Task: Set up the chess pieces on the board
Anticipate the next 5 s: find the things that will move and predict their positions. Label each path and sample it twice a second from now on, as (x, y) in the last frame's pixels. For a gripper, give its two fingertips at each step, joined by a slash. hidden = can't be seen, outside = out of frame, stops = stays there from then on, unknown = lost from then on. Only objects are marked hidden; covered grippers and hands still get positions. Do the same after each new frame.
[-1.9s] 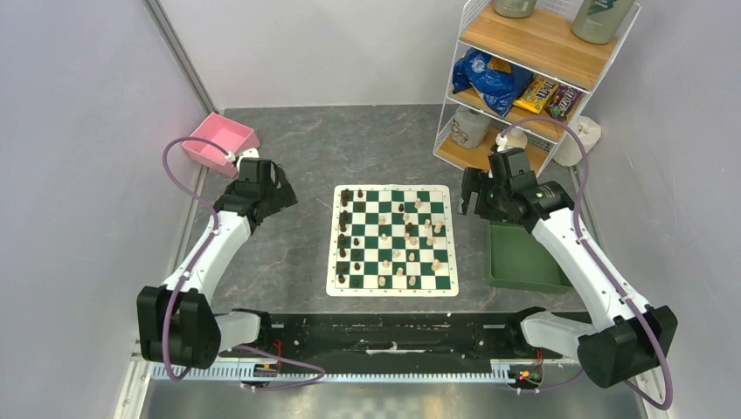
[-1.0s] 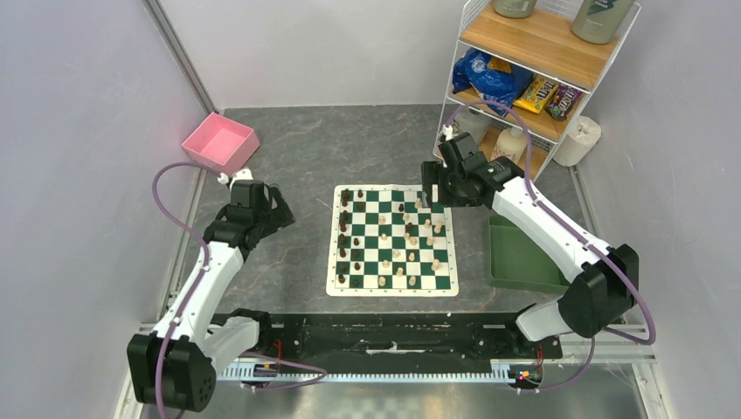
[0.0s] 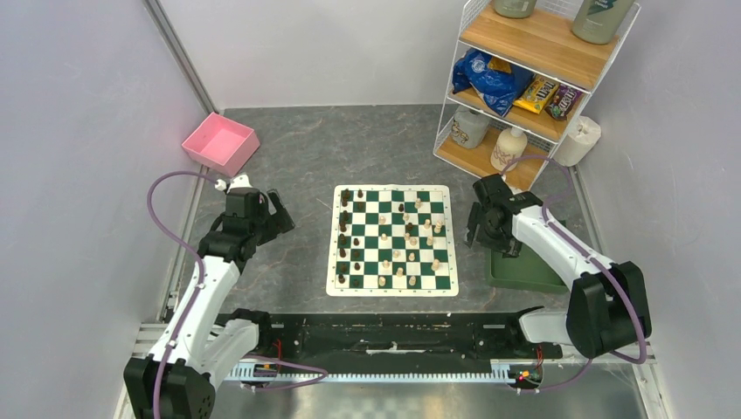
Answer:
robot's right gripper: (471, 246)/(502, 255) (455, 229)/(486, 234) (445, 211)/(476, 219) (430, 213)/(456, 218) (429, 219)/(452, 221) (416, 200)/(438, 201) (399, 211)/(418, 209) (388, 234)/(408, 229) (405, 247)/(426, 243) (422, 231)/(443, 231) (432, 229)/(453, 231)

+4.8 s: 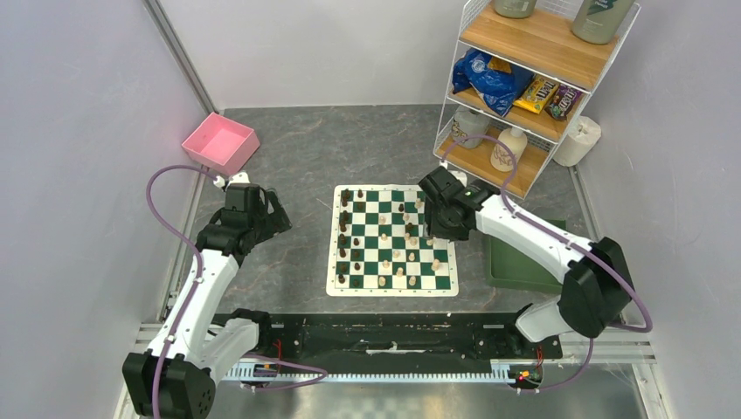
cream chess rook: hidden (427, 223) (427, 223) (427, 223) (427, 223) (427, 223) (427, 223) (434, 205) (439, 192) stops
robot's right gripper: (429, 236)/(450, 238) (424, 206)/(442, 207) (423, 208)/(436, 206) (422, 216)/(433, 214) (424, 220)/(431, 219) (424, 221)/(430, 220) (426, 222)/(429, 221) (427, 209)/(430, 208) (438, 189)/(441, 189) stops

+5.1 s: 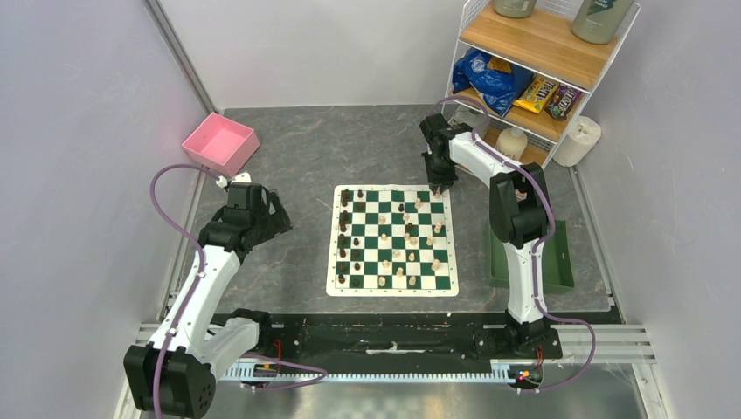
cream chess knight: (381, 280) (381, 280) (381, 280) (381, 280) (381, 280) (381, 280) (381, 280) (381, 280) (382, 269) (411, 232) (440, 204)
robot's right gripper: (436, 192)/(441, 191) (432, 191)/(446, 189) (429, 189)/(454, 187) (398, 222)/(425, 217) (402, 235)/(424, 231) (378, 268)/(395, 260) (379, 281)/(393, 273) (379, 281)/(387, 276) (380, 278)/(381, 278) (418, 203)/(419, 203) (441, 202)/(441, 202)

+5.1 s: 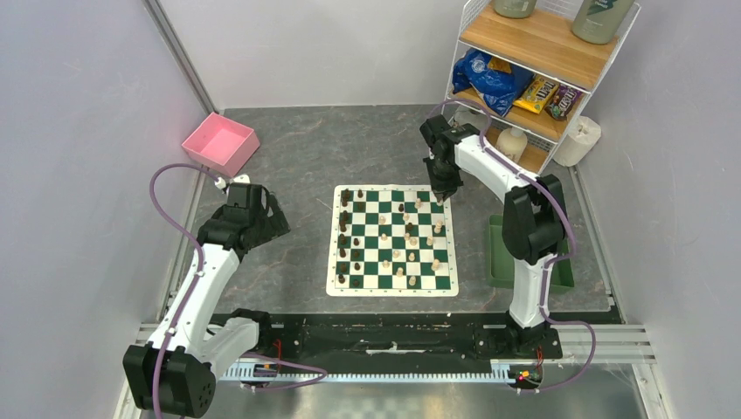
robot's right gripper: (441, 199)/(442, 199) (439, 203)/(440, 203) (438, 204)/(440, 203) (437, 202)/(441, 202) (435, 202)/(443, 201) (431, 189)/(452, 186) (414, 204)/(442, 201) (418, 221)/(450, 221) (414, 238)/(441, 237) (397, 250)/(413, 247) (404, 266)/(419, 262)

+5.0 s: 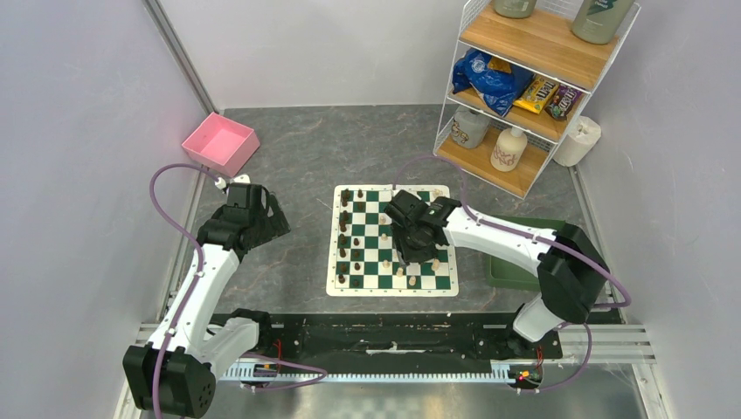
cream chess bishop: (412, 280) (412, 280) (412, 280) (424, 251) (436, 221) (445, 209) (443, 211) (440, 216) stops
robot's right gripper: (403, 265)/(418, 261) (409, 273)/(420, 271) (408, 279)/(417, 276) (411, 280)/(413, 280) (417, 223)/(418, 223) (445, 205)/(447, 205) (443, 208)/(444, 208) (441, 213)/(442, 213) (440, 215)/(441, 215) (436, 214)/(444, 215) (435, 203)/(449, 204)

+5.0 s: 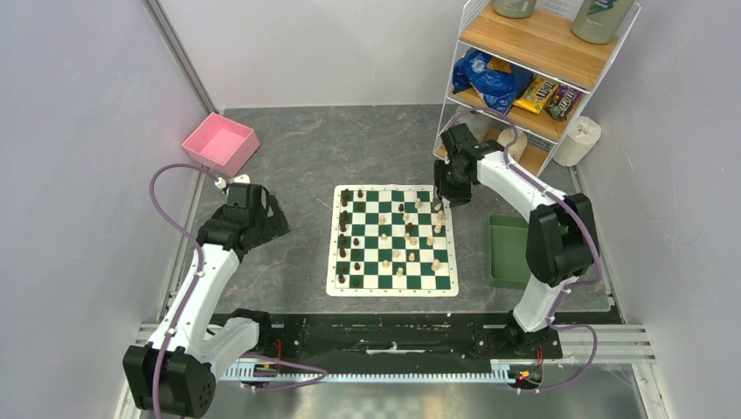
robot's right gripper: (435, 204)/(449, 205) (435, 214)/(448, 214) (436, 218)/(446, 218) (436, 221)/(443, 221) (437, 221)/(441, 221) (443, 225)/(446, 224) (442, 233)/(446, 233) (440, 236)/(444, 236) (437, 234)/(451, 234) (426, 252)/(443, 251) (430, 261)/(440, 260)

